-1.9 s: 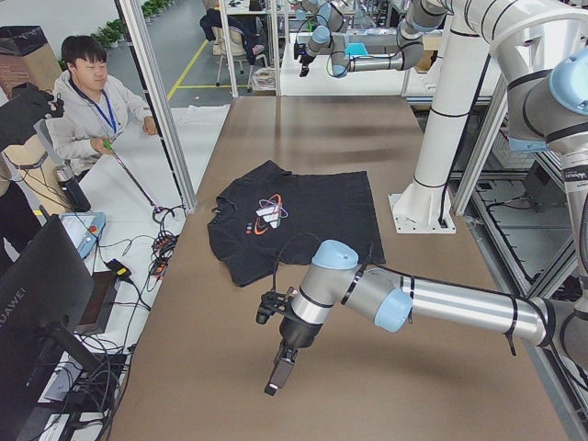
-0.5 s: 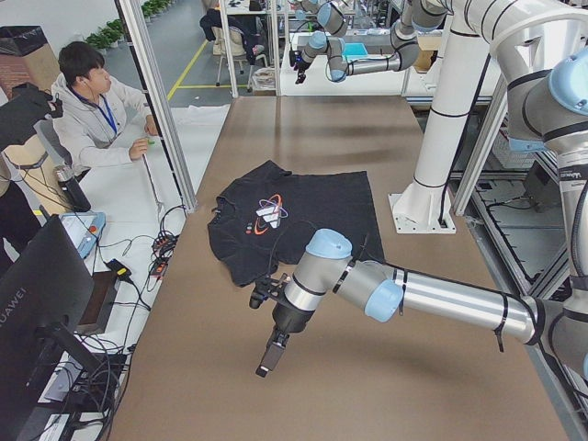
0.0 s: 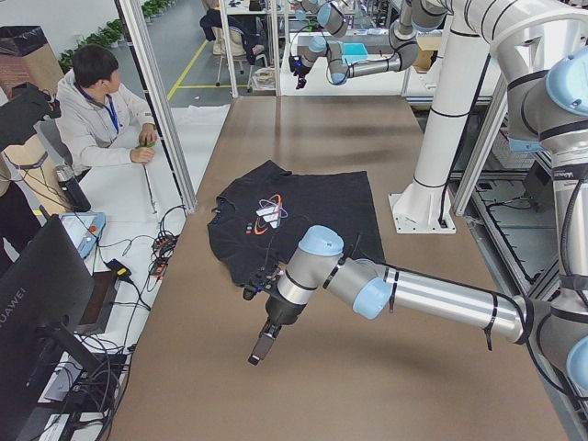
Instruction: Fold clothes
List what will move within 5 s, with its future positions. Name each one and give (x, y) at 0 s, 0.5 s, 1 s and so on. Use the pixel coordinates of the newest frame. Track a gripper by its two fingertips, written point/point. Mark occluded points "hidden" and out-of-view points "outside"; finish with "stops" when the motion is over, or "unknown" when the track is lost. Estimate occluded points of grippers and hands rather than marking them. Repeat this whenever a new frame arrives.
left gripper: (250, 362)/(255, 365) (240, 344)/(245, 346) (237, 324)/(241, 326) (235, 303)/(240, 306) (233, 283)/(238, 285) (232, 285)/(237, 287) (232, 284)/(236, 286) (231, 284)/(235, 285) (231, 283)/(234, 285) (232, 265)/(234, 267) (235, 246)/(237, 248)
right gripper: (296, 89)/(300, 89) (290, 100)/(295, 100) (287, 113)/(292, 113) (284, 127)/(289, 126) (282, 141)/(287, 140) (282, 141)/(287, 141) stops

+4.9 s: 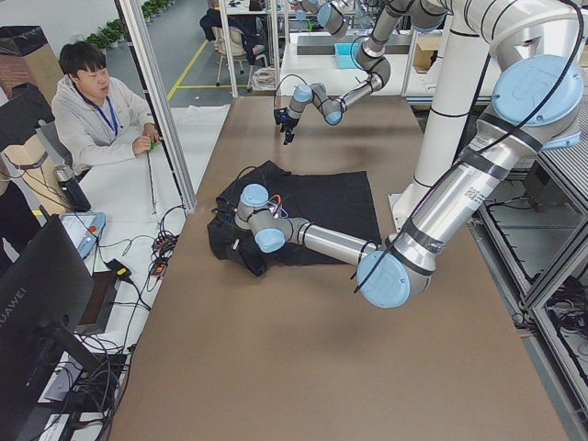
left gripper: (232, 249)/(235, 251) (243, 236)/(246, 238) (253, 223)/(256, 225) (259, 214)/(262, 216) (256, 212)/(261, 214) stops
right gripper: (284, 145)/(288, 143) (284, 146)/(289, 144) (285, 147)/(289, 145) (285, 148)/(289, 146) (284, 149)/(289, 147) (284, 150)/(289, 148) (279, 154)/(283, 153) (269, 159)/(273, 160) (265, 162)/(269, 163) stops

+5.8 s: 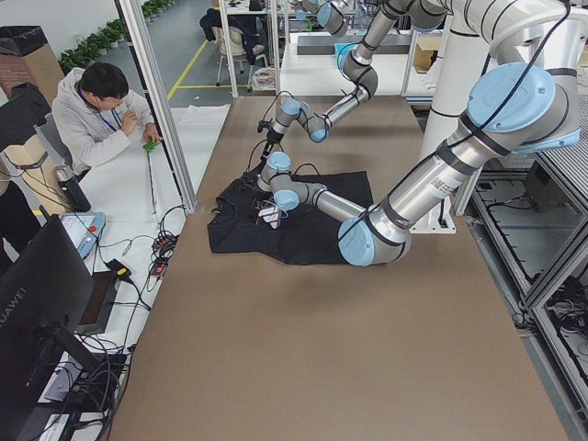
left gripper: (254, 210)/(260, 213) (249, 215)/(256, 218) (245, 220)/(252, 222) (243, 221)/(250, 224) (250, 222)/(257, 224) (270, 225)/(277, 227) (294, 232)/(301, 234) (329, 247)/(337, 249) (365, 261)/(373, 264) (386, 270)/(394, 273) (386, 269)/(394, 273)
right gripper: (262, 159)/(265, 160) (260, 169)/(263, 170) (258, 179)/(261, 180) (258, 184)/(261, 185) (266, 183)/(271, 183) (286, 175)/(289, 176) (305, 170)/(308, 171) (323, 169)/(327, 170) (342, 168)/(345, 169) (353, 167)/(356, 168) (353, 168)/(356, 169)

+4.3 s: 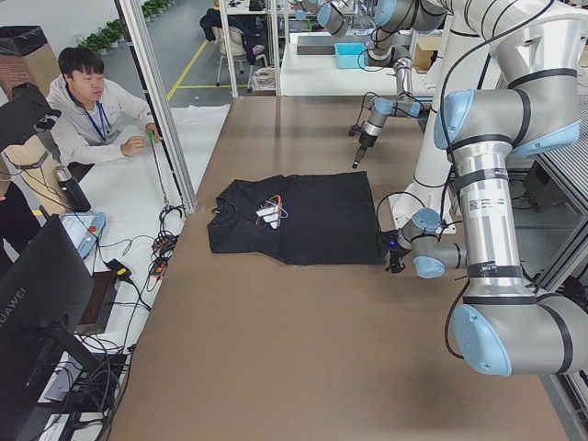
left gripper: (386, 270)/(394, 273) (386, 270)/(394, 273) (386, 269)/(394, 273) (384, 266)/(392, 269) (383, 263)/(390, 266) (381, 260)/(388, 263) (382, 260)/(387, 262) (382, 260)/(386, 262) (382, 260)/(385, 262) (382, 260)/(385, 262) (377, 253)/(380, 254)

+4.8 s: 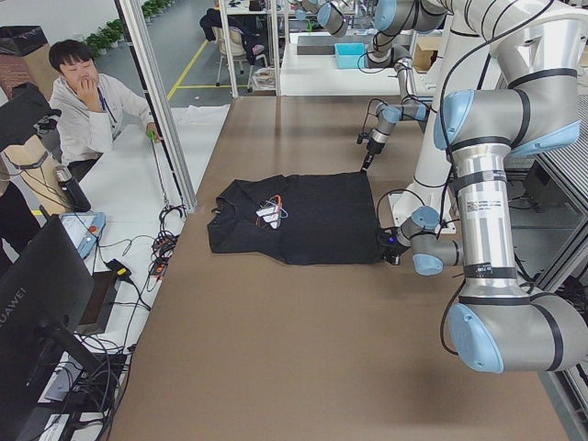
black printed T-shirt: (295, 219) (293, 217) (291, 216) (276, 214) (291, 210) (310, 208) (328, 214) (321, 216) (314, 217) (308, 217) (304, 216)
left gripper: (382, 260)/(385, 262) (370, 244)/(373, 246) (358, 228)/(361, 229) (326, 205)/(329, 206) (354, 200)/(356, 201) (386, 199)/(389, 200) (398, 201)/(401, 202) (366, 202)/(369, 203) (332, 203)/(335, 204) (301, 209)/(304, 209) (277, 222)/(280, 223)
right gripper: (361, 172)/(364, 173) (354, 164)/(357, 165) (347, 156)/(349, 156) (327, 145)/(329, 146) (349, 142)/(351, 143) (373, 139)/(376, 140) (384, 138)/(387, 138) (364, 139)/(367, 140) (342, 139)/(345, 140) (323, 142)/(326, 143) (308, 149)/(311, 150)

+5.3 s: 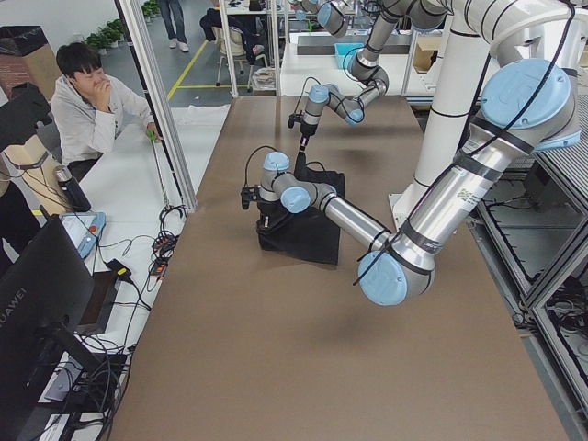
black printed T-shirt: (302, 216) (302, 216) (301, 217) (301, 217) (301, 217) (301, 217) (301, 217) (301, 217) (294, 218) (288, 218) (279, 219)
left gripper: (265, 229)/(267, 230) (263, 233)/(269, 235) (263, 238)/(272, 241) (280, 250)/(289, 253) (298, 262)/(305, 265) (316, 275)/(322, 276) (324, 269)/(330, 270) (325, 262)/(330, 263) (291, 258)/(295, 259) (257, 254)/(261, 255) (228, 245)/(231, 246)
right gripper: (300, 152)/(303, 153) (295, 157)/(298, 158) (291, 162)/(294, 163) (293, 161)/(297, 162) (296, 161)/(300, 161) stops

